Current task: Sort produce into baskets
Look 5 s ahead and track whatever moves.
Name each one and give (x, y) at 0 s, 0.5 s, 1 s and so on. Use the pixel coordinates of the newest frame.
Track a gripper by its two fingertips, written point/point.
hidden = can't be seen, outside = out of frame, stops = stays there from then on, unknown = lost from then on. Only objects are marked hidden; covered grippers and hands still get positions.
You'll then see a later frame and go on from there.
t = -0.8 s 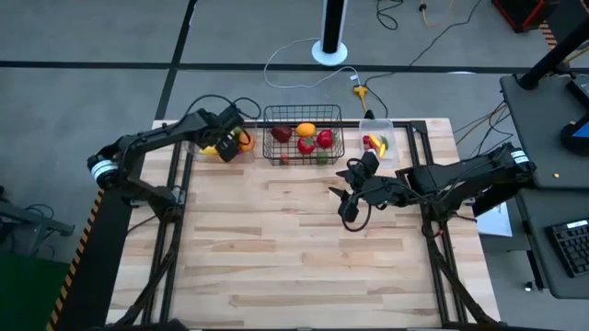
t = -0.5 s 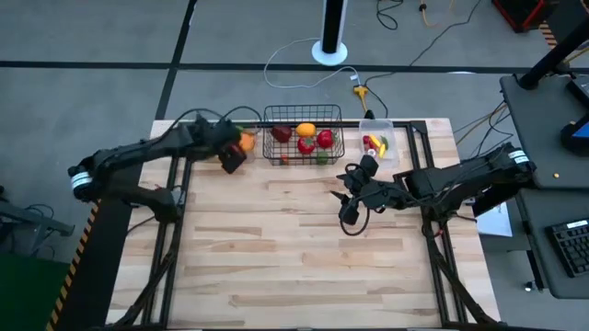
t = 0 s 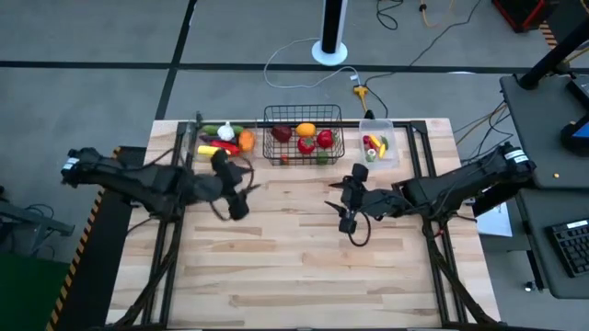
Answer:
robot's left gripper: (253, 169)/(258, 181) (257, 164)/(260, 176) (235, 158)/(238, 170) (220, 162)/(223, 174) (231, 176)/(232, 187) stops
robot's right gripper: (325, 200)/(329, 186) (329, 195)/(328, 180) (353, 189)/(352, 175) (366, 192)/(365, 178) (376, 192)/(375, 178) (379, 191)/(378, 177) (386, 200)/(384, 184) (375, 206)/(373, 191) stops

